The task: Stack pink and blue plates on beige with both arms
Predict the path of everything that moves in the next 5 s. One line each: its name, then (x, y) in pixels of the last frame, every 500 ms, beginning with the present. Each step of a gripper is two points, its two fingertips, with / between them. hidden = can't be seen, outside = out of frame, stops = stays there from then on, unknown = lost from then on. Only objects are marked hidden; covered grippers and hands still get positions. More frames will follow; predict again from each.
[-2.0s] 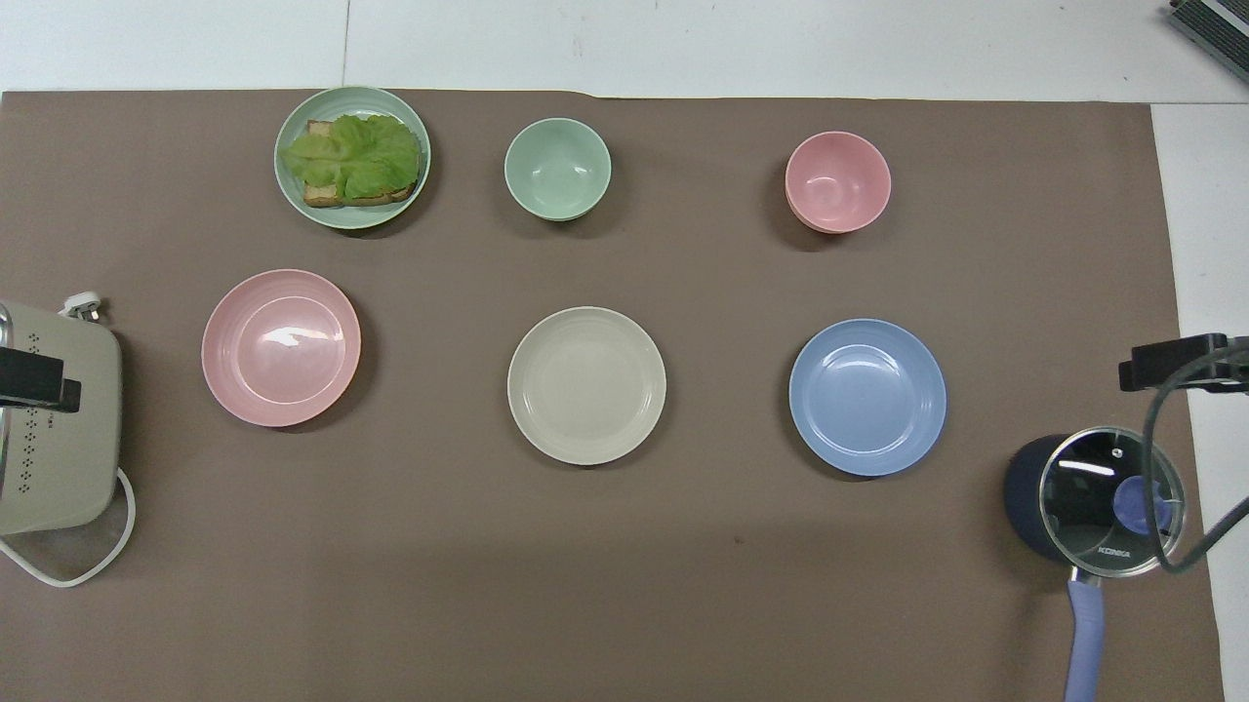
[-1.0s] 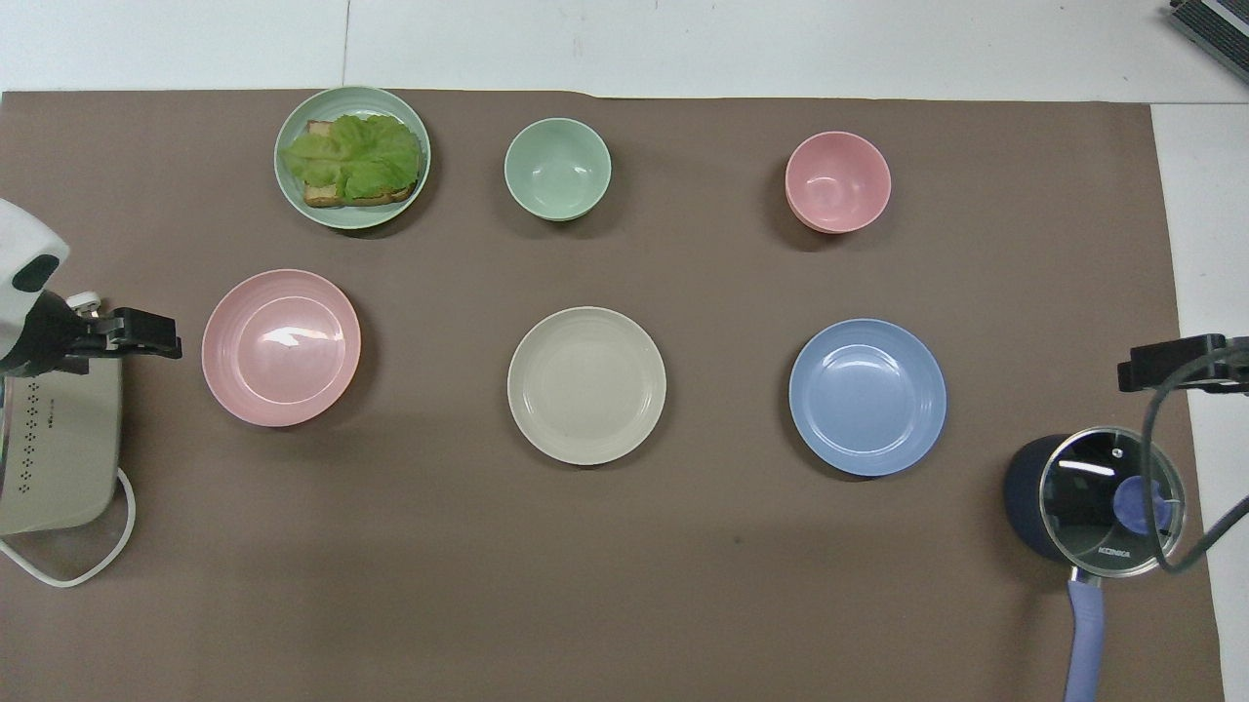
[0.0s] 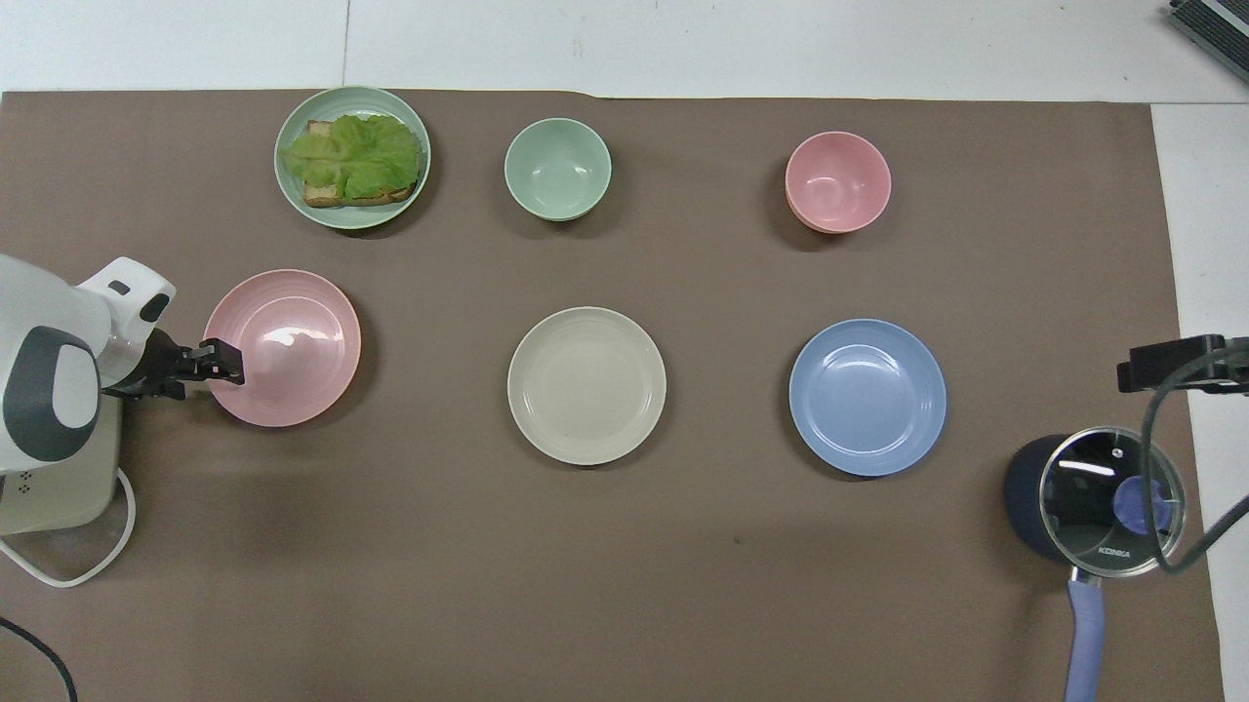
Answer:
pink plate: (281, 347) (287, 363) (292, 357) (349, 346) (510, 358) (588, 372) (584, 382) stops
robot's left gripper: (237, 373)/(179, 389) (217, 382)/(210, 384) (223, 360)/(220, 362) (351, 362)/(347, 363) (488, 371)/(484, 372) (513, 395)/(509, 397) (530, 385)/(485, 401) (439, 337)/(366, 350) (279, 302)/(201, 309) (186, 290)/(85, 293) (109, 296)/outside
robot's right gripper: (1242, 372)/(1125, 369) (1242, 372)/(1125, 369) (1242, 372)/(1125, 369) (1242, 372)/(1125, 369) (1242, 372)/(1125, 369) (1242, 372)/(1125, 369) (1242, 372)/(1125, 369) (1241, 362)/(1124, 359) (1221, 371)/(1109, 369) (1118, 354)/(1027, 364) (1035, 359)/(960, 371)

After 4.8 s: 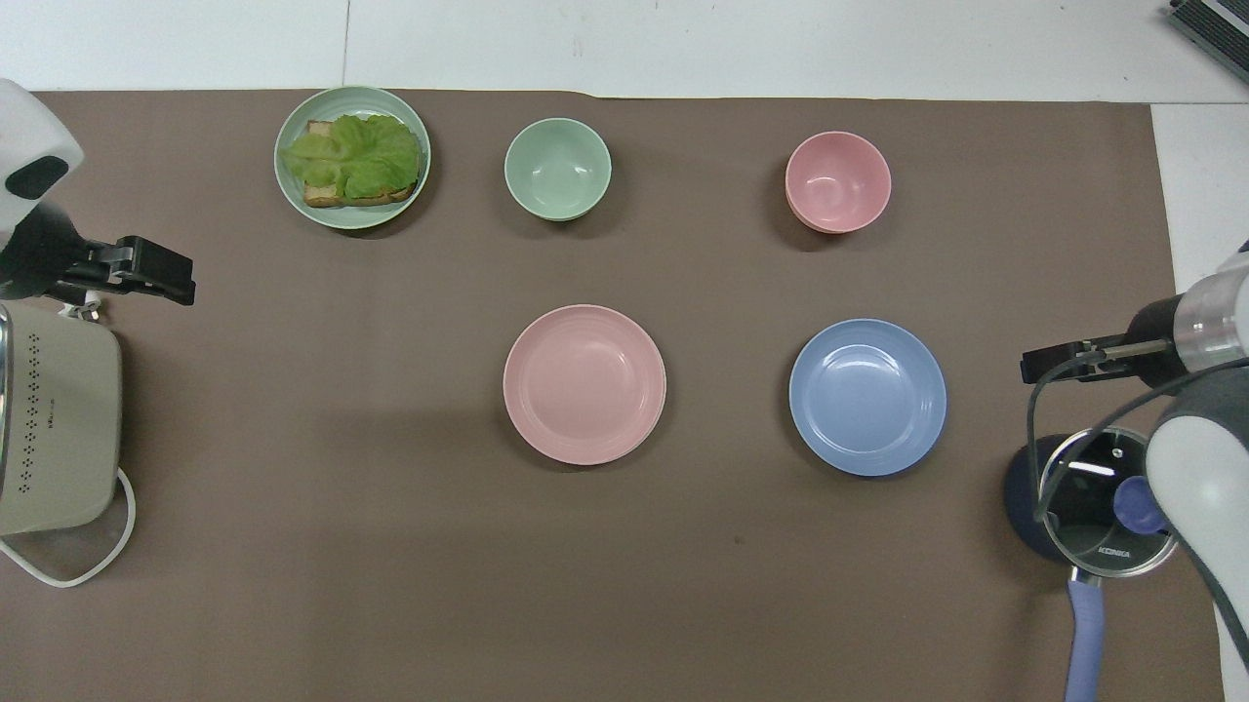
blue plate: (866, 396) (866, 396) (866, 396) (866, 396) (865, 403) (869, 402) (873, 394) (747, 375) (663, 371) (624, 382) (593, 394)
robot's left gripper: (152, 296)/(45, 299) (110, 298)/outside stops
robot's right gripper: (1072, 359)/(990, 370) (1010, 369)/(939, 381) (977, 385)/(913, 396) (955, 394)/(912, 401) (934, 395)/(928, 396) (949, 381)/(946, 381) (962, 375)/(959, 376) (816, 378)/(812, 377) (732, 389)/(728, 388) (696, 395)/(693, 395) (674, 405)/(670, 405)

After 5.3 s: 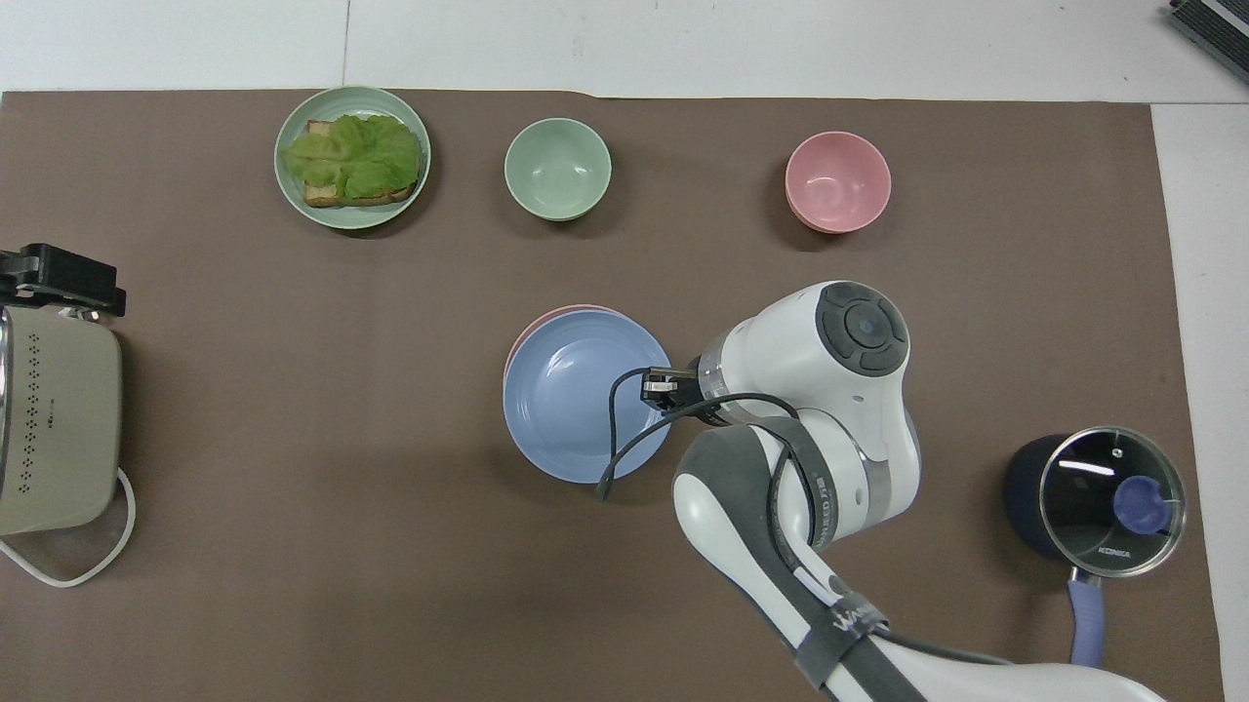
robot's right gripper: (665, 403)/(662, 403) (664, 404)/(660, 404) (672, 395)/(654, 393) (735, 356)/(666, 350) (874, 304)/(795, 300) (979, 317)/(891, 316) (1116, 325)/(1023, 321) (1215, 334)/(1106, 327) outside/(1143, 351) (1233, 364)/(1117, 361) (1238, 364)/(1122, 366)

